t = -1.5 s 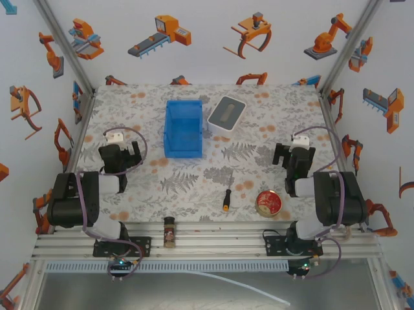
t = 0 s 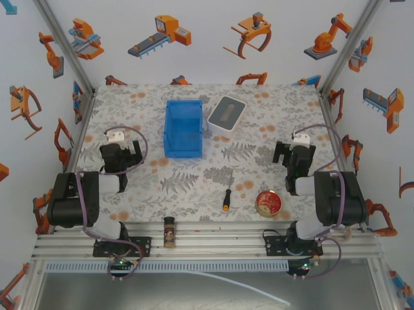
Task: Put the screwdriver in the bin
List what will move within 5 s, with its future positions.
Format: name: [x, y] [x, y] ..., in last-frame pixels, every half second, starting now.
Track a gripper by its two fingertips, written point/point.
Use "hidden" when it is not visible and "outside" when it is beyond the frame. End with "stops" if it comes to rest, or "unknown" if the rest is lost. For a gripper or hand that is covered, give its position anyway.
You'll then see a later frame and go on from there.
left gripper: [103, 147]/[135, 141] [113, 135]/[135, 131] [122, 123]/[135, 121] [124, 131]/[139, 130] [128, 135]/[143, 135] [130, 136]/[145, 136] stops
right gripper: [279, 142]/[313, 147] [274, 148]/[299, 154] [270, 153]/[285, 161] [232, 190]/[255, 190] [217, 200]/[243, 200] [218, 203]/[241, 205] [222, 203]/[237, 204] [224, 200]/[234, 201] [223, 195]/[232, 195] [222, 189]/[231, 190] [205, 172]/[214, 172]

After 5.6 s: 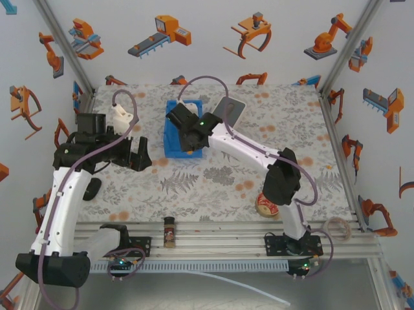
left gripper: [127, 138]/[144, 138] [127, 136]/[144, 136] [127, 136]/[144, 136] [129, 136]/[145, 136] [129, 136]/[145, 136] [129, 136]/[145, 136] [129, 136]/[145, 136] [127, 136]/[144, 136] [126, 134]/[142, 134] [126, 136]/[144, 136] [116, 140]/[139, 137]
right gripper: [184, 146]/[193, 145] [179, 139]/[188, 138] [177, 142]/[185, 141] [177, 142]/[185, 141] [177, 143]/[186, 142] [177, 143]/[186, 142] [175, 143]/[193, 141] [175, 138]/[196, 134] [175, 131]/[200, 129] [215, 130]/[252, 121] [239, 135]/[275, 132]

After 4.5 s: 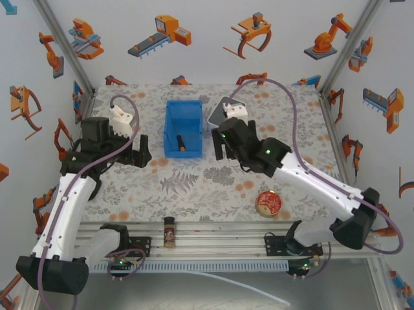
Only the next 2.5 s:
left gripper: [126, 136]/[144, 136] [116, 140]/[139, 137] [105, 143]/[134, 139] [100, 145]/[131, 140] stops
right gripper: [215, 130]/[252, 121] [239, 135]/[275, 132] [262, 139]/[298, 142] [277, 142]/[313, 148] [279, 141]/[313, 147] [280, 141]/[314, 146]

